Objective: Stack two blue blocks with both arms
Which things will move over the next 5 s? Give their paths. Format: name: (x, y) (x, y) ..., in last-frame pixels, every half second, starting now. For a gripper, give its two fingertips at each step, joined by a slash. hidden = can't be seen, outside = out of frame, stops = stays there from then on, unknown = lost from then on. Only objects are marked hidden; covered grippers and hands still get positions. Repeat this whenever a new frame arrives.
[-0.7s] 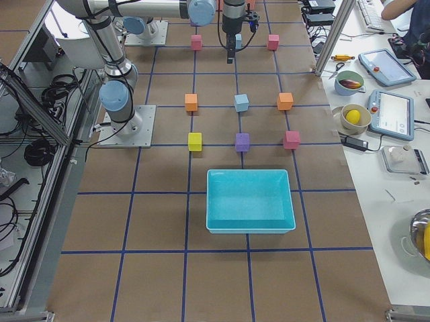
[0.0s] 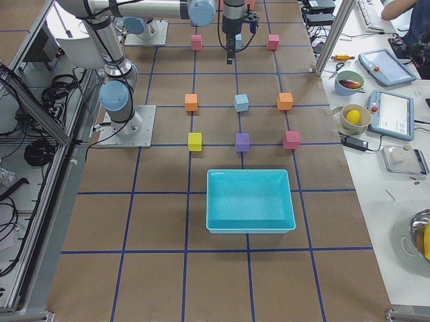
light blue block: (241, 103) (241, 103) (241, 103) (241, 103) (241, 103) (241, 103) (241, 103) (245, 95) (251, 83) (251, 77) (251, 71)
left gripper: (230, 64)/(230, 58) (229, 65)/(229, 59) (228, 67)/(229, 61) (232, 75)/(233, 69) (241, 91)/(242, 83) (247, 103)/(248, 95) (244, 106)/(244, 98) (246, 99)/(245, 92) (252, 86)/(251, 80) (252, 79)/(251, 73) (251, 73)/(251, 67)

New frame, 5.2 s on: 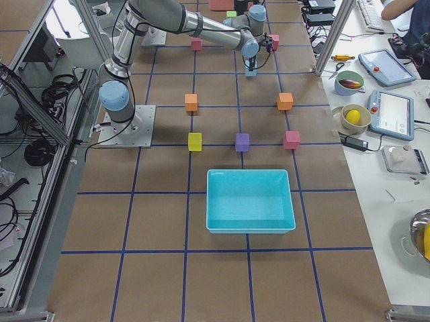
left gripper: (251, 71)/(251, 65) (252, 68)/(251, 62) (252, 65)/(251, 59) (252, 63)/(252, 57) (246, 62)/(246, 56) (241, 62)/(241, 56) (236, 62)/(236, 56) (231, 62)/(231, 56) stops
right gripper: outside outside outside outside outside outside outside (250, 64)/(250, 58) (252, 59)/(252, 52) (254, 52)/(254, 46) outside

